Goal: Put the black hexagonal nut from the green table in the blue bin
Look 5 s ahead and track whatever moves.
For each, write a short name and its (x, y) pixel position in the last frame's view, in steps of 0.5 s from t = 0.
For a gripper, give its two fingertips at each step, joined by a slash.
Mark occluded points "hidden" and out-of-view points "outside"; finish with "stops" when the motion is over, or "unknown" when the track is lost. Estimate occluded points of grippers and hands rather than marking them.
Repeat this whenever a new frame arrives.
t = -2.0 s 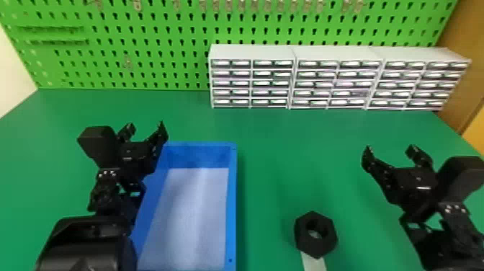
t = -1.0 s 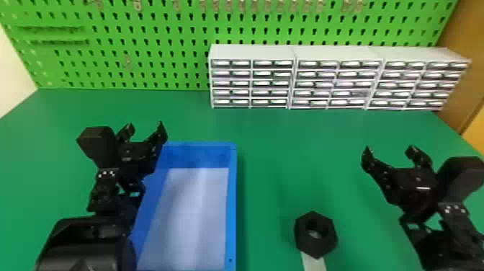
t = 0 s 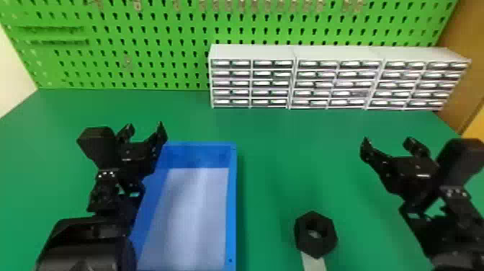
robot's right gripper: (366, 138)/(404, 138) (347, 131)/(379, 134) (340, 134)/(371, 140) (341, 151)/(373, 157) (349, 145)/(382, 151) (344, 159)/(376, 165) (322, 179)/(353, 184) (310, 192)/(340, 194) (317, 195)/(347, 197) (326, 205)/(357, 207) (320, 218)/(352, 219)

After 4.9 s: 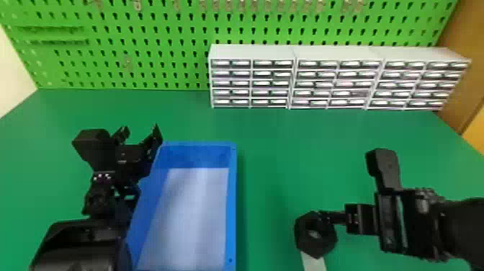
black hexagonal nut: (315, 235) (315, 235) (315, 235) (315, 235) (317, 235) (321, 235) (322, 235) (322, 223) (322, 193) (325, 164) (333, 139)
robot's right gripper: (320, 217)/(351, 218) (323, 224)/(355, 225) (317, 229)/(349, 230) (317, 231)/(348, 232) (321, 236)/(344, 236) (328, 236)/(335, 236) (328, 234)/(335, 235) (328, 224)/(334, 224) (326, 193)/(332, 194) (329, 164)/(335, 165) (341, 136)/(348, 137)

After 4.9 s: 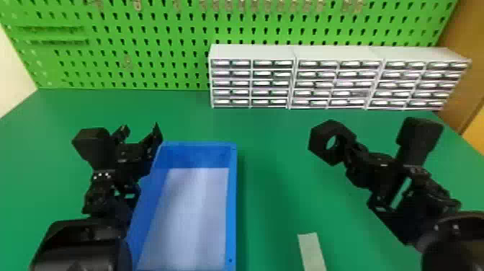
black hexagonal nut: (332, 142) (337, 128) (335, 124) (309, 122) (282, 120) (254, 120) (225, 130) (195, 153) (184, 169) (182, 181) (188, 170)
robot's right gripper: (338, 141)/(344, 142) (344, 124)/(352, 124) (343, 121)/(350, 120) (325, 113)/(332, 112) (298, 114)/(304, 113) (260, 115)/(266, 114) (228, 127)/(234, 125) (200, 149)/(205, 146) (188, 163)/(193, 160) (185, 175)/(194, 170) (191, 171)/(218, 159)

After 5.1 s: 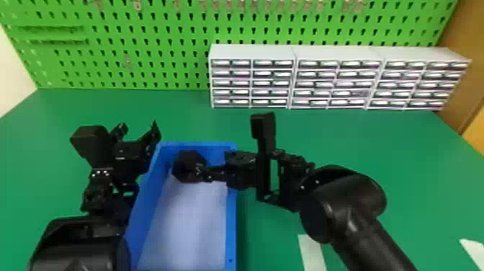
robot's right gripper: (196, 167)/(223, 155) (230, 136)/(258, 127) (266, 119)/(297, 114) (314, 106)/(349, 102) (341, 107)/(381, 105) (343, 130)/(385, 129) (347, 137)/(389, 136) (345, 137)/(388, 136) (347, 140)/(390, 139) stops

